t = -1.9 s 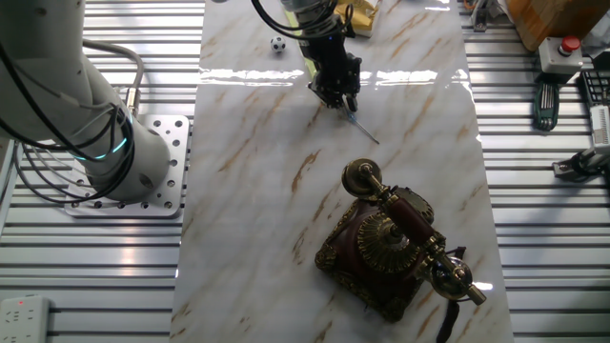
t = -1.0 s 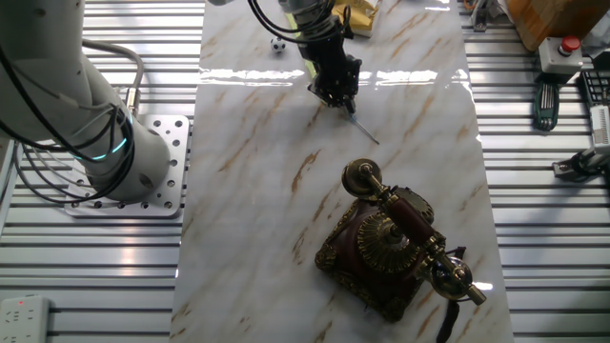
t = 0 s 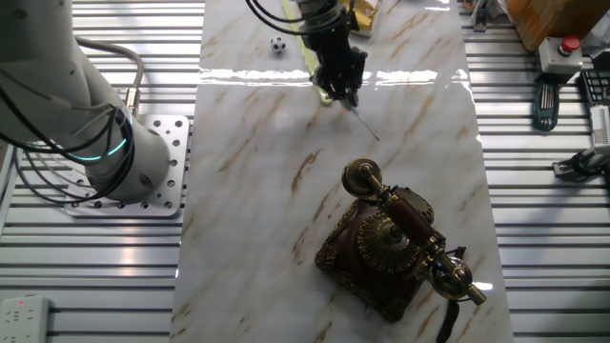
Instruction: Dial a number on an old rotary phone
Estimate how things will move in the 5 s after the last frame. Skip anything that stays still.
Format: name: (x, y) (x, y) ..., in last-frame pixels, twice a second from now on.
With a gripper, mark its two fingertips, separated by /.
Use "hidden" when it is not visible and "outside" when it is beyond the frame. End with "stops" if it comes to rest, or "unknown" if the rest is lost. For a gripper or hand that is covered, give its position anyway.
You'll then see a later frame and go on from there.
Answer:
thin screwdriver with clear handle: (361, 119) (365, 108) (370, 100) (370, 98) (369, 96) (368, 94) stops
gripper: (350, 107)/(353, 106) (358, 95)/(362, 93) (367, 86)/(372, 85) (369, 86)/(373, 86) (369, 83)/(373, 84) stops

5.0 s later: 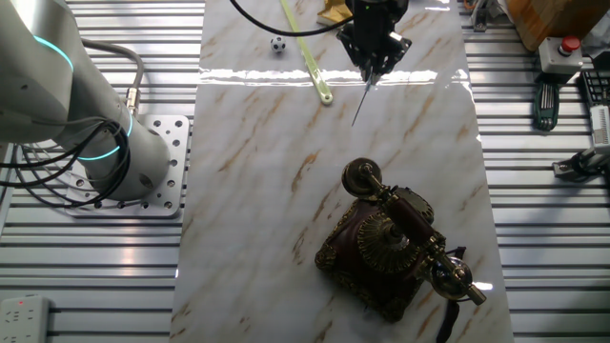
thin screwdriver with clear handle: (364, 93) (366, 94) (377, 103) (393, 117) (409, 131) (419, 138) (423, 143) (426, 152) (428, 158) (427, 161) (426, 163)
gripper: (368, 80)/(372, 81) (370, 80)/(374, 82) (382, 89)/(386, 90) (407, 98)/(411, 100) (417, 114)/(421, 115) (421, 125)/(426, 126) (428, 129)/(432, 130) (428, 135)/(433, 136) (430, 140)/(434, 141) (428, 143)/(433, 144) (427, 146)/(432, 147)

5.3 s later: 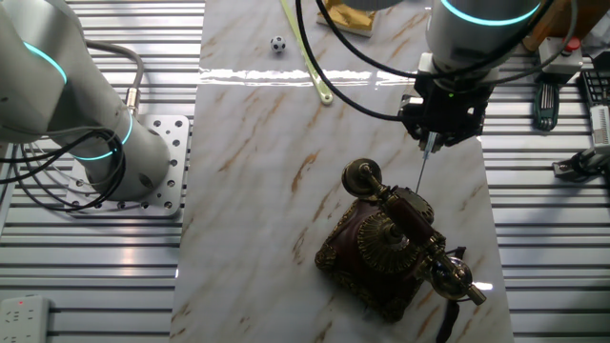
gripper: (426, 147)/(431, 148) (426, 150)/(430, 151) (426, 153)/(431, 154) (426, 154)/(431, 155) (425, 155)/(430, 156) stops

